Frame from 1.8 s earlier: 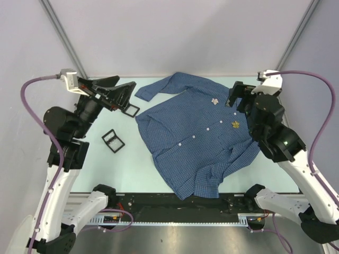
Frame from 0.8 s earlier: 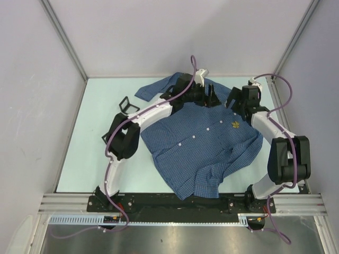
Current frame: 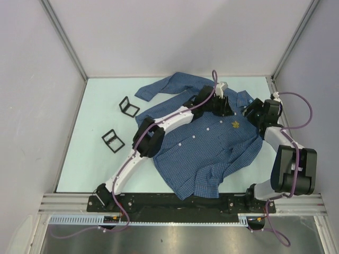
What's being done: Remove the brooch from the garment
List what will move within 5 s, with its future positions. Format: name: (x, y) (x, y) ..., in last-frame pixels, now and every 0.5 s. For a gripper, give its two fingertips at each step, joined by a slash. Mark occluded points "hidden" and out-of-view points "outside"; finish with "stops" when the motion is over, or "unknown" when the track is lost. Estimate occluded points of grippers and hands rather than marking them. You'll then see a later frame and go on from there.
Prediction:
robot's left gripper: (230, 113)/(233, 113) (231, 119)/(233, 119) (233, 122)/(233, 122) (230, 124)/(230, 124) (230, 123)/(230, 123) (228, 123)/(228, 123) (226, 121)/(232, 123) (226, 124)/(232, 126) (226, 124)/(233, 126) (225, 124)/(230, 127) (223, 123)/(229, 125)
robot's right gripper: (242, 111)/(250, 118) (239, 120)/(241, 122) (238, 123)/(241, 125) (238, 125)/(241, 126) (236, 123)/(238, 125) (235, 122)/(237, 124) (235, 118)/(236, 120) (234, 120)/(235, 122) (233, 122)/(234, 123) (230, 122)/(231, 124) (228, 122)/(230, 124)

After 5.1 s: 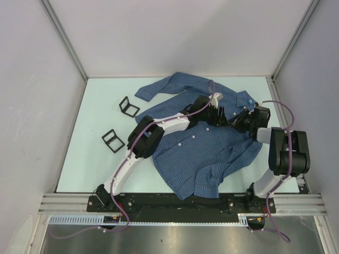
robot's left gripper: (223, 123)/(229, 125) (227, 120)/(232, 121) (228, 119)/(232, 120) (228, 121)/(230, 121) (227, 121)/(231, 121) (228, 121)/(230, 122) (229, 121)/(229, 121) (228, 121)/(228, 121) (228, 122)/(228, 122) (229, 121)/(229, 121) (232, 124)/(233, 124)
robot's right gripper: (228, 121)/(230, 124) (233, 119)/(235, 120) (233, 122)/(234, 123) (234, 120)/(234, 121) (233, 121)/(233, 122) (233, 122)/(233, 122) (234, 122)/(234, 122) (233, 120)/(233, 120) (232, 120)/(232, 120) (231, 120)/(231, 120) (241, 118)/(241, 118)

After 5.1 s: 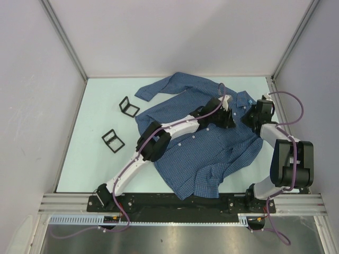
gold leaf-shaped brooch: hidden hidden (235, 124) (234, 125) (234, 125) (232, 125) (231, 126) (229, 126) (226, 124) (221, 119) (206, 113)
robot's left gripper: (231, 125)/(235, 126) (238, 123)/(244, 126) (230, 127)/(238, 130) (228, 119)/(236, 124) (227, 118)/(234, 123) (226, 118)/(234, 122) (226, 117)/(234, 121) (226, 117)/(233, 121) (226, 117)/(234, 121) (210, 117)/(218, 120) (179, 123)/(186, 120)
robot's right gripper: (241, 119)/(242, 119) (242, 118)/(243, 119) (238, 121)/(240, 123) (238, 122)/(238, 122) (237, 123)/(237, 123) (236, 123)/(236, 123) (233, 124)/(233, 124) (235, 125)/(235, 125) (229, 123)/(229, 123) (225, 117)/(225, 117) (207, 112)/(207, 112)

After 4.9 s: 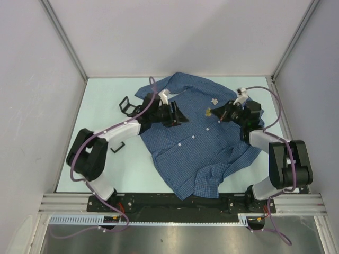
gold leaf-shaped brooch: (208, 112) (186, 124) (178, 129) (176, 131) (175, 128) (176, 117) (177, 116) (177, 115) (177, 115) (180, 119) (179, 121)
robot's left gripper: (182, 123)/(188, 121) (172, 127)/(176, 120) (172, 134)/(175, 127) (176, 133)/(177, 131) (175, 128)/(175, 128) (175, 118)/(175, 118) (178, 120)/(178, 120) (177, 117)/(177, 117) (176, 118)/(178, 118) (168, 115)/(174, 115) (172, 122)/(175, 122)
robot's right gripper: (211, 110)/(211, 110) (185, 125)/(185, 125) (178, 129)/(178, 129) (176, 132)/(176, 132) (178, 130)/(182, 123) (189, 114)/(194, 114) (183, 116)/(186, 118) (181, 115)/(182, 116) (180, 116)/(180, 116) (184, 117)/(184, 117) (181, 120)/(181, 120)

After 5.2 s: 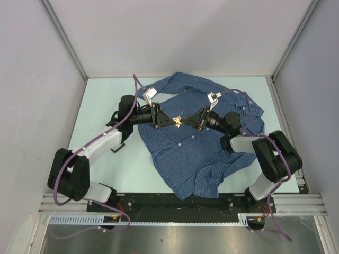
robot's left gripper: (173, 122)/(175, 122) (174, 122)/(175, 122) (172, 120)/(174, 120) (172, 120)/(173, 120) (173, 121)/(173, 121) (174, 122)/(174, 122) (174, 122)/(174, 122) (170, 121)/(170, 121) stops
robot's right gripper: (180, 120)/(180, 120) (179, 121)/(179, 121) (178, 122)/(178, 122) (178, 122)/(178, 122) (178, 122)/(178, 122) (179, 121)/(180, 119) (176, 117)/(177, 115) (169, 124)/(170, 122) (175, 117)/(179, 115) (173, 120)/(175, 118) (172, 120)/(172, 119)

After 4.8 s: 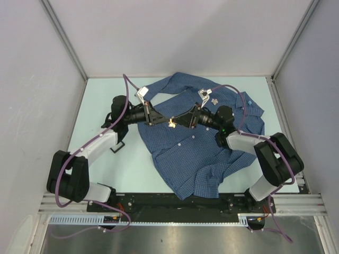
gold leaf-shaped brooch: (172, 123) (172, 123) (172, 123) (171, 122) (160, 115) hidden hidden hidden hidden hidden hidden
robot's left gripper: (169, 120)/(169, 120) (169, 120)/(169, 120) (169, 121)/(169, 121) (168, 121)/(168, 121) (161, 119)/(161, 119) (140, 93)/(140, 93) (134, 103)/(134, 103) (132, 104)/(132, 104) (131, 104)/(131, 104) stops
robot's right gripper: (172, 120)/(173, 118) (171, 120)/(172, 120) (170, 121)/(170, 121) (166, 122)/(168, 121) (178, 115)/(185, 111) (184, 116)/(193, 114) stops

